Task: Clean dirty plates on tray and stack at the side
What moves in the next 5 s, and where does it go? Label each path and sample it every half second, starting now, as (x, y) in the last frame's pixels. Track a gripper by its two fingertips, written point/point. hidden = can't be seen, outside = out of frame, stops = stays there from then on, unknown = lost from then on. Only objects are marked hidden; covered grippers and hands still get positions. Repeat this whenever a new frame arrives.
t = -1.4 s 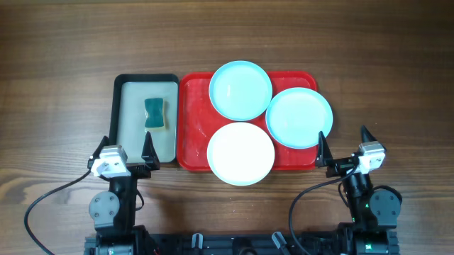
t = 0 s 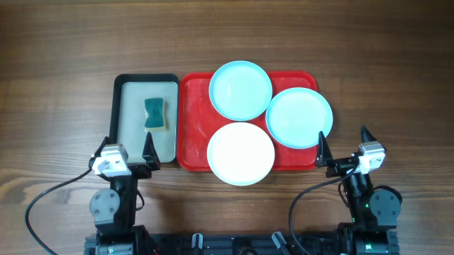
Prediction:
robot's left gripper: (110, 138)/(147, 134) (110, 138)/(147, 134) (110, 138)/(147, 134) (110, 138)/(147, 134) (110, 138)/(147, 134) (110, 137)/(148, 134) (94, 118)/(134, 111) (125, 107)/(155, 92) (134, 114)/(144, 108) (138, 108)/(147, 104) (138, 104)/(146, 102)
robot's right gripper: (321, 132)/(360, 126) (321, 132)/(360, 126) (321, 132)/(360, 126) (321, 132)/(360, 126) (321, 132)/(360, 126) (322, 132)/(361, 126) (331, 114)/(371, 106) (313, 61)/(345, 67) (296, 76)/(318, 78) (269, 81)/(281, 80) (271, 86)/(275, 86)

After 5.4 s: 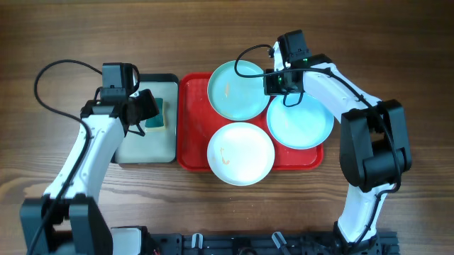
pale green plate: (239, 90) (235, 91) (233, 92) (233, 92) (230, 95) (228, 98) (227, 99) (225, 100) (221, 103) stops
green and yellow sponge: (155, 114) (156, 114) (156, 115) (147, 105) (140, 99) (139, 99) (153, 94) (176, 86) (200, 87) (207, 100) (215, 104)
robot's left gripper: (141, 108)/(151, 104) (151, 114)/(160, 112) (156, 115)/(157, 115) (147, 101)/(147, 101) (139, 102)/(139, 102) (140, 102)/(140, 102) (141, 97)/(141, 97) (144, 80)/(144, 80) (204, 86)/(204, 86) (202, 98)/(202, 98) (224, 103)/(224, 103)
robot's right gripper: (269, 87)/(269, 87) (262, 87)/(263, 87) (262, 87)/(263, 87) (262, 87)/(263, 87) (261, 88)/(262, 88) (257, 93)/(257, 93) (258, 91)/(258, 91) (257, 90)/(258, 90) (249, 92)/(249, 92) stops

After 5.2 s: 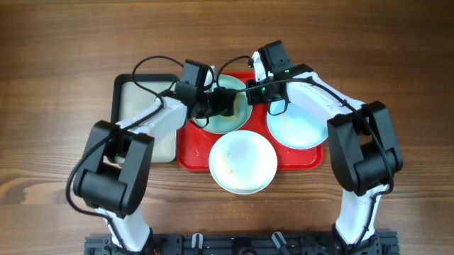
pale green plate: (221, 104) (221, 104) (221, 103) (220, 104) (219, 105) (216, 103) (206, 91) (196, 80) (182, 69) (155, 59) (135, 54)
green and yellow sponge: (228, 103) (204, 96) (214, 101) (204, 95) (163, 104) (147, 118) (146, 119) (145, 119) (144, 120) stops
robot's left gripper: (230, 103)/(230, 103) (204, 94)/(204, 94) (217, 100)/(217, 100) (228, 102)/(228, 102) (145, 112)/(145, 112) (144, 116)/(144, 116) (142, 115)/(142, 115) (139, 113)/(139, 113) (139, 118)/(139, 118) (139, 123)/(139, 123) (139, 123)/(139, 123)
robot's right gripper: (249, 95)/(250, 95) (249, 95)/(249, 95) (249, 96)/(250, 96) (249, 97)/(249, 97) (248, 97)/(248, 97) (245, 97)/(252, 97) (246, 98)/(250, 98) (247, 90)/(248, 90) (205, 57)/(205, 57) (181, 39)/(182, 38) (158, 33)/(158, 33)

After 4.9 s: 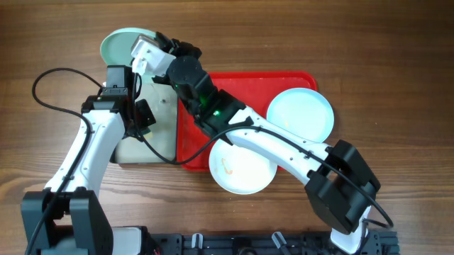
pale green plate: (135, 55) (134, 54) (178, 54) (306, 47) (354, 70) (356, 79) stops
white plate: (243, 162) (243, 162) (243, 162) (243, 162) (243, 162) (243, 162) (243, 162) (243, 162) (230, 133) (220, 102) (221, 105)
green and yellow sponge: (144, 123) (144, 123) (144, 122) (144, 121) (144, 120) (145, 118) (148, 112) (148, 112) (148, 112) (148, 113) (148, 108)
robot's left gripper: (139, 123)/(139, 123) (139, 123)/(139, 123) (139, 122)/(139, 122) (139, 118)/(139, 118) (139, 118)/(139, 118) (139, 117)/(139, 117) (147, 111)/(147, 111) (147, 111)/(147, 111) (147, 112)/(147, 112) (147, 112)/(147, 112) (147, 106)/(147, 106)
robot's right gripper: (158, 34)/(158, 34) (158, 32)/(158, 32) (199, 42)/(200, 42) (343, 42)/(343, 42) (393, 82)/(394, 82) (368, 67)/(386, 74) (280, 125)/(292, 124) (271, 155)/(277, 154) (271, 155)/(272, 155) (250, 98)/(251, 98) (249, 102)/(253, 102)

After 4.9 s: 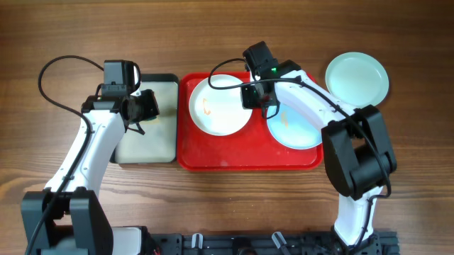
green and yellow sponge: (148, 108) (148, 106) (148, 106) (148, 106) (148, 106) (148, 107) (156, 104) (160, 105) (161, 104) (161, 101) (161, 98)
robot's left gripper: (147, 107)/(147, 107) (147, 104)/(147, 104) (147, 104)/(147, 104) (147, 104)/(147, 104) (147, 105)/(147, 105) (147, 106)/(147, 106) (149, 101)/(149, 101) (159, 103)/(160, 103) (159, 104)/(160, 104) (160, 98)/(160, 98) (159, 97)/(159, 97)
robot's right gripper: (251, 101)/(251, 101) (243, 73)/(260, 72) (248, 82)/(258, 81) (241, 93)/(249, 92) (248, 93)/(258, 91) (258, 100)/(261, 100) (251, 100)/(252, 100) (249, 95)/(253, 95) (252, 98)/(253, 98) (253, 98)/(253, 98) (252, 103)/(252, 103)

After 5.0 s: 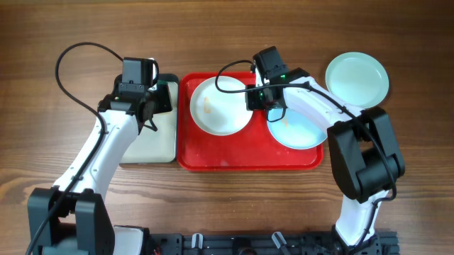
white plate: (221, 106) (219, 108) (220, 109) (220, 110) (219, 110) (219, 110) (216, 112) stops
green and yellow sponge: (161, 98) (164, 94) (192, 98) (196, 102) (200, 106) (202, 110) (205, 99) (203, 115) (206, 106) (168, 120) (145, 126)
robot's left gripper: (159, 97)/(159, 97) (159, 91)/(159, 91) (192, 96)/(192, 96) (200, 103)/(200, 103) (202, 106)/(202, 106) (205, 109)/(205, 109) (215, 96)/(215, 96) (203, 114)/(203, 114) (212, 106)/(212, 106) (143, 121)/(144, 121) (145, 126)/(145, 126)
robot's right gripper: (252, 103)/(252, 103) (250, 103)/(251, 103) (251, 105)/(251, 105) (249, 104)/(249, 104) (249, 106)/(249, 106) (247, 107)/(248, 107) (245, 107)/(246, 107) (246, 107)/(246, 107) (245, 108)/(245, 108) (245, 108)/(245, 108) (241, 108)/(249, 108)

